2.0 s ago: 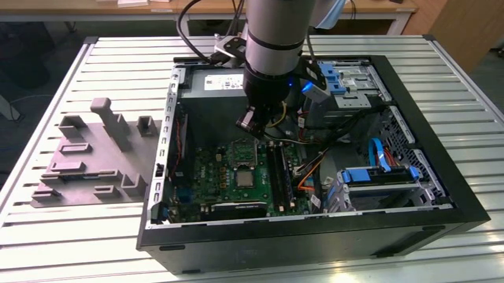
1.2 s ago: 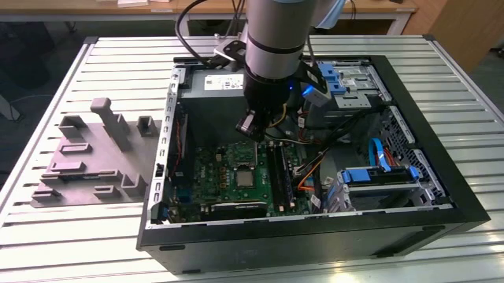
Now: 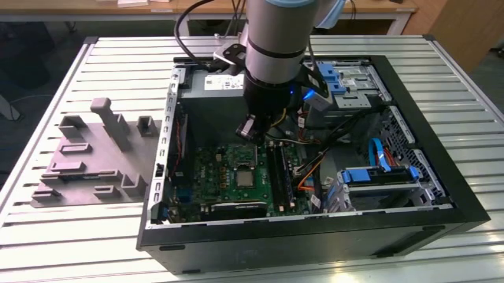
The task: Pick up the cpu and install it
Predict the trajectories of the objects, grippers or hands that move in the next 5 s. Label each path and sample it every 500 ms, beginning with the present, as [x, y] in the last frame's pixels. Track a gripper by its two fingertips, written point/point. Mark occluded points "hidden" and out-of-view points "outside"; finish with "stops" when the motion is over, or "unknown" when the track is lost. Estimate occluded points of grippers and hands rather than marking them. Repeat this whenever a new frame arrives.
metal CPU socket load plate: [242, 156] [242, 157] [242, 161] [243, 168] [244, 175] [245, 179] stops
gripper: [260, 145]/[260, 145] [260, 148]/[260, 148] [260, 151]/[260, 152] [260, 155]/[260, 155] [260, 158]/[260, 158] [260, 158]/[260, 158] [260, 158]/[260, 158] [260, 158]/[260, 158] [263, 154]/[262, 154] [266, 151]/[266, 151] [268, 149]/[268, 149]

